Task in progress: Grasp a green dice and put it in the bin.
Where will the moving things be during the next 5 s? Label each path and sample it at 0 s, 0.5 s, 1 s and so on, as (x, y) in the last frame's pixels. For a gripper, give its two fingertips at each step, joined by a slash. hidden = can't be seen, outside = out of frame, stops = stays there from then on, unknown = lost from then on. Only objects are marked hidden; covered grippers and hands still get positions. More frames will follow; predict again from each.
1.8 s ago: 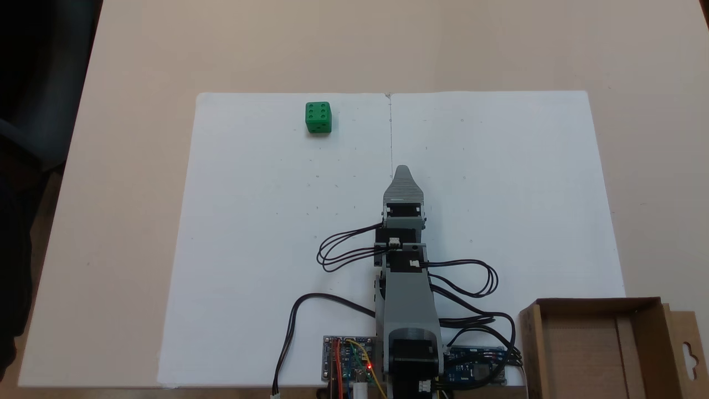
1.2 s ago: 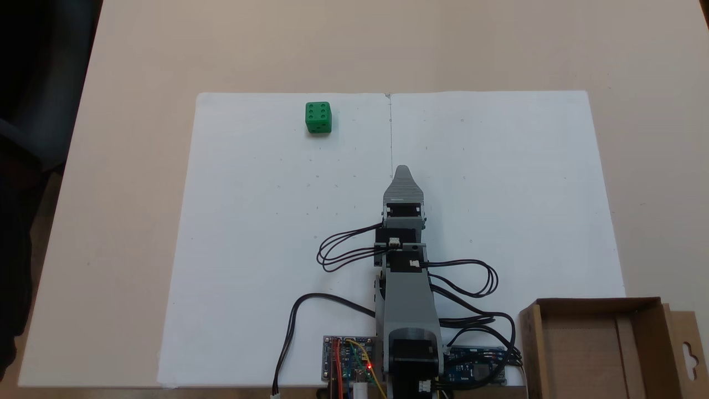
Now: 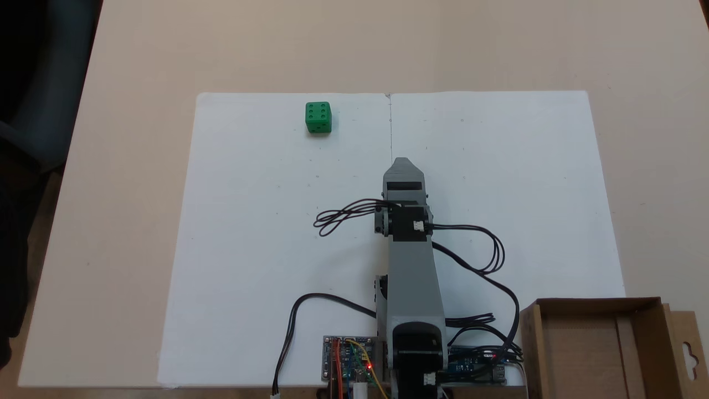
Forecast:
gripper: (398, 119)/(396, 154) (364, 103)/(373, 141) (303, 74)/(330, 105) (279, 65)/(308, 92) (275, 58)/(302, 84) (273, 58)/(300, 82) (275, 66)/(301, 90) (280, 67)/(304, 90) (290, 78)/(303, 90) (364, 17)/(374, 35) outside/(568, 26)

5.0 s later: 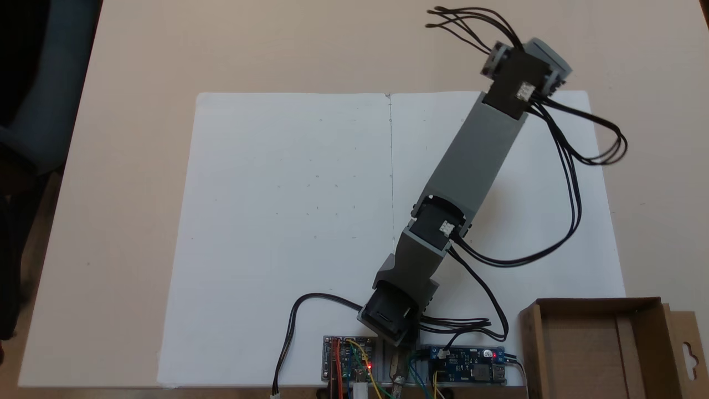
gripper: outside/(568, 26) outside/(685, 180) outside (703, 365)/(673, 349) outside/(681, 349) outside outside/(522, 32) (419, 88)/(408, 121) (414, 136)/(404, 161) (418, 127)/(408, 143) (421, 127)/(410, 133)

